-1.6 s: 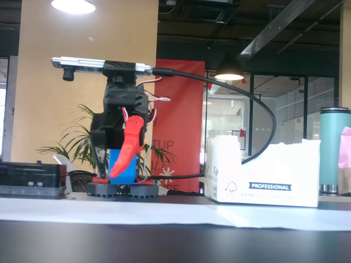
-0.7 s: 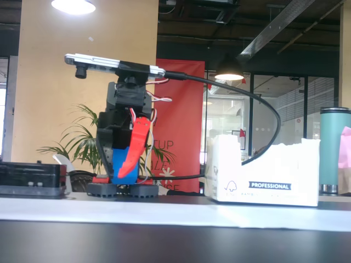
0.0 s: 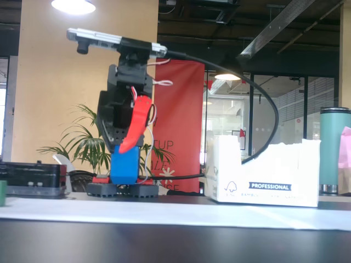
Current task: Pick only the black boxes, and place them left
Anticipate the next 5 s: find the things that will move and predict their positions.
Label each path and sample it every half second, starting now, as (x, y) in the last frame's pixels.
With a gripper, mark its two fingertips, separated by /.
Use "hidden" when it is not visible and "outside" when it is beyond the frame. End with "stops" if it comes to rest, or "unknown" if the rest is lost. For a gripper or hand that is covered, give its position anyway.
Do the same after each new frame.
green cube: (1, 193) (28, 194) (55, 195) (83, 196) (111, 197) (138, 198) (162, 199) (181, 199) (191, 199) (195, 199) (209, 200)
black and white box: hidden hidden (2, 179) (19, 179) (46, 180) (78, 181) (107, 183) (115, 182) (63, 181) (43, 195) (57, 195)
black and white box: hidden hidden hidden hidden hidden hidden hidden hidden (1, 174) (1, 174) (9, 175)
gripper: (118, 156)/(118, 156) (119, 129)/(119, 129) (110, 136)/(143, 137) (92, 121)/(140, 123) (97, 133)/(142, 135) (86, 125)/(164, 128) (79, 138)/(163, 142) (59, 181)/(141, 186) (47, 190)/(70, 192) (38, 186)/(114, 190) (73, 157)/(154, 161)

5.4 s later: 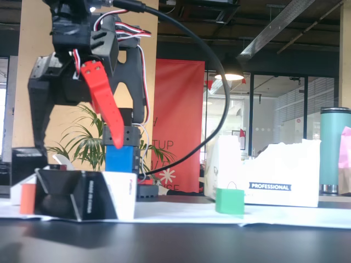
green cube: (230, 201) (251, 202) (275, 203) (295, 204) (315, 204) (331, 205) (347, 205) hidden hidden hidden hidden
black and white box: (86, 195) (112, 196) (143, 198) (169, 199) (194, 200) (223, 201) (251, 202) (277, 203) (300, 204) hidden hidden
black and white box: (30, 176) (53, 177) (78, 178) (99, 178) (118, 179) (137, 180) (155, 180) (162, 167) (165, 148) (216, 113) (239, 107)
orange cube: (34, 199) (60, 200) (90, 201) (115, 202) (139, 202) (165, 203) (192, 204) (216, 205) (238, 206) (248, 206) (255, 207)
yellow cube: hidden hidden hidden (4, 191) (20, 192) (42, 193) (65, 193) (85, 194) (103, 195) (111, 195) (116, 195)
black and white box: hidden hidden hidden hidden hidden hidden hidden hidden (8, 177) (12, 177) (16, 178)
gripper: (43, 163)/(121, 166) (37, 162)/(114, 166) (40, 107)/(104, 109) (74, 125)/(135, 127) (71, 154)/(130, 157) (87, 159)/(155, 162) (144, 200)/(203, 201) (143, 213)/(189, 214) (152, 185)/(184, 186) (229, 109)/(254, 109) (267, 111)/(273, 111)

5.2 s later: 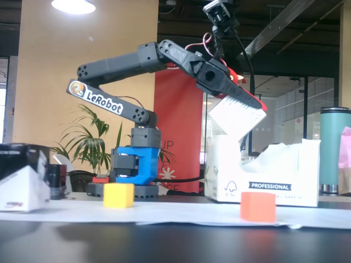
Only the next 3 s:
orange cube: (258, 207) (285, 208) (313, 209) (335, 209) hidden hidden hidden
yellow cube: (118, 196) (141, 196) (164, 197) (185, 197) (202, 198) (218, 199) (233, 200)
black and white box: (19, 178) (46, 179) (74, 180) (100, 181) (120, 182) (140, 182) (159, 183)
gripper: (268, 109)/(272, 108) (254, 101)/(273, 101) (148, 88)/(202, 90) (143, 146)/(197, 148) (154, 122)/(221, 134) (156, 114)/(230, 110) (141, 135)/(220, 117)

